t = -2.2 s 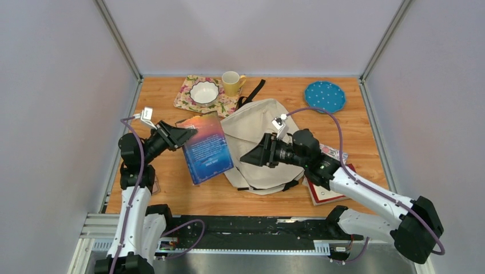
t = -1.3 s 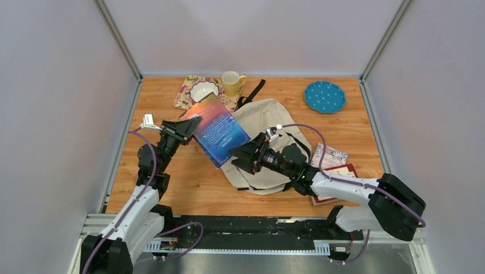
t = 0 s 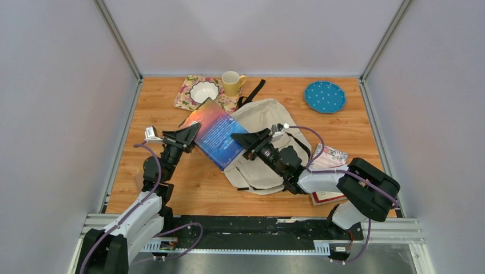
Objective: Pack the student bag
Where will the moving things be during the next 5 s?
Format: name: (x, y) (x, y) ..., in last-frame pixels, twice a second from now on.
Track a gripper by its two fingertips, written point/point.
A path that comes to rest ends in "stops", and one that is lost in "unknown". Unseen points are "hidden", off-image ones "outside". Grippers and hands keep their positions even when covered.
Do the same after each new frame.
blue and orange book: (215, 135) (225, 138) (277, 144) (319, 148) (334, 149) (333, 152) (333, 155) (321, 163) (301, 175) (290, 182) (284, 182)
robot's left gripper: (200, 125)/(199, 123) (201, 128)/(200, 126) (211, 126)/(221, 124) (273, 155)/(282, 169) (282, 168)/(289, 183) (284, 177)/(287, 183) (285, 177)/(285, 177) (279, 149)/(279, 149) (271, 147)/(271, 147) (272, 145)/(272, 145) (257, 133)/(257, 133)
robot's right gripper: (233, 133)/(233, 138) (234, 134)/(234, 136) (284, 131)/(287, 134) (329, 146)/(335, 149) (338, 149)/(344, 152) (336, 151)/(343, 154) (336, 153)/(343, 155) (325, 160)/(331, 162) (310, 171)/(314, 174) (299, 175)/(301, 178) (298, 180)/(301, 184)

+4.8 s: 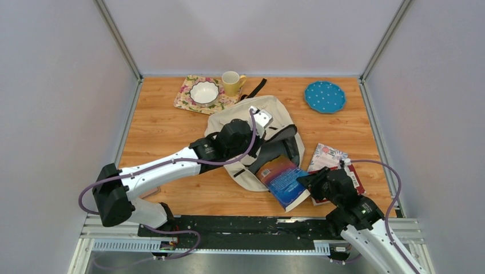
blue and orange book: (284, 182) (283, 181) (284, 179) (284, 175) (282, 173) (280, 175) (279, 177) (279, 177) (276, 168) (274, 158) (266, 149)
robot's left gripper: (264, 140)/(264, 140) (251, 130)/(251, 130) (257, 123)/(257, 123) (253, 120)/(253, 120) (260, 150)/(260, 150) (263, 143)/(263, 143) (270, 162)/(270, 162) (273, 163)/(273, 163) (274, 158)/(274, 158) (277, 147)/(277, 147) (278, 151)/(278, 151)
robot's right gripper: (298, 179)/(301, 183) (297, 179)/(300, 183) (298, 177)/(301, 180) (298, 174)/(301, 177) (292, 157)/(294, 161) (290, 164)/(292, 168) (286, 173)/(289, 182) (286, 176)/(289, 183) (284, 169)/(286, 173) (282, 154)/(282, 158) (273, 146)/(273, 149)

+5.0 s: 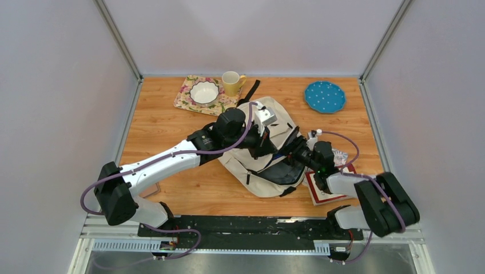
cream backpack: (260, 148) (259, 148) (259, 148) (259, 150) (259, 149) (258, 148) (257, 148) (252, 152) (249, 154) stops
robot's left gripper: (278, 151)/(278, 151) (276, 150)/(276, 150) (273, 151)/(273, 151) (273, 151)/(273, 151) (273, 152)/(273, 152) (272, 152)/(272, 152) (261, 156)/(261, 156) (250, 171)/(250, 171) (246, 159)/(255, 169) (291, 174)/(299, 181) (300, 185)/(308, 191)
robot's right gripper: (271, 145)/(271, 148) (260, 143)/(262, 146) (263, 147)/(267, 157) (265, 160)/(271, 170) (265, 167)/(268, 170) (259, 144)/(261, 147) (266, 146)/(275, 154) (291, 151)/(303, 159) (329, 146)/(344, 162) (359, 156)/(370, 177) (359, 170)/(371, 190)

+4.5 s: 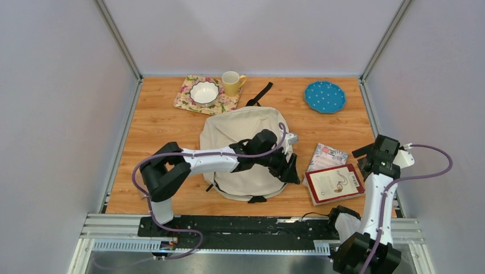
red-bordered cream book: (334, 184) (334, 184) (326, 183) (321, 183) (320, 183) (321, 183) (322, 183) (322, 181) (315, 175) (304, 165) (291, 155)
robot's left gripper: (291, 175)/(300, 183) (300, 185)/(309, 191) (301, 187)/(310, 193) (289, 187)/(301, 192) (292, 187)/(305, 191) (298, 188)/(302, 189) (298, 186)/(306, 187) (298, 185)/(309, 185) (299, 181)/(305, 180) (302, 176)/(302, 176) (273, 154)/(273, 154)
robot's right gripper: (359, 157)/(369, 178) (359, 170)/(370, 190) (343, 162)/(354, 181) (337, 165)/(348, 184) (336, 164)/(347, 182) (335, 163)/(346, 182) (334, 163)/(344, 181) (332, 162)/(343, 180) (330, 163)/(340, 180) (328, 162)/(338, 179) (325, 148)/(335, 164)

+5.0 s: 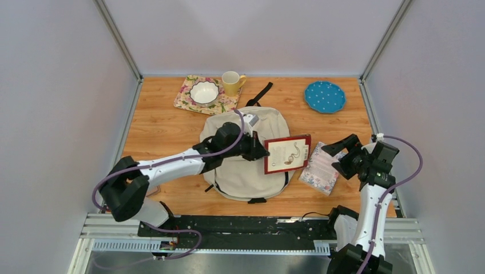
red-bordered cream book: (287, 154) (283, 156) (280, 158) (277, 159) (277, 158) (295, 147) (306, 145) (303, 148) (301, 149) (300, 149) (315, 149)
robot's left gripper: (269, 153)/(269, 153) (255, 154)/(255, 154) (252, 153)/(252, 153) (252, 154)/(252, 154) (250, 148)/(253, 151) (229, 159)/(242, 167) (244, 178)/(251, 195) (254, 185)/(259, 201) (256, 187)/(258, 194) (257, 193)/(257, 193) (257, 163)/(257, 163)
robot's right gripper: (323, 147)/(332, 162) (295, 151)/(306, 157) (291, 151)/(298, 150) (291, 153)/(294, 152) (291, 153)/(291, 153) (310, 145)/(311, 146) (317, 146)/(319, 148) (314, 149)/(316, 150) (313, 149)/(314, 151) (312, 150)/(314, 151) (327, 150)/(329, 151)

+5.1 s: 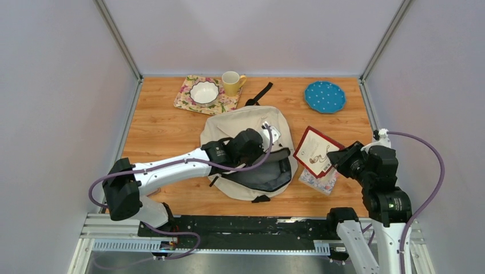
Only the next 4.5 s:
red-bordered cream book: (318, 152) (303, 172) (282, 165) (280, 166) (271, 164) (262, 158) (258, 156) (257, 156) hidden hidden
robot's left gripper: (256, 151)/(256, 151) (262, 143)/(262, 143) (262, 144)/(262, 144) (266, 144)/(266, 144) (269, 148)/(269, 148) (270, 150)/(270, 150) (268, 149)/(268, 149) stops
robot's right gripper: (329, 154)/(331, 155) (318, 171)/(320, 172) (298, 164)/(298, 166) (296, 164)/(297, 166) (289, 158)/(289, 160) (276, 155)/(277, 157) (266, 147)/(268, 155) (271, 159)/(277, 166) (269, 164)/(269, 164) (254, 153)/(254, 153)

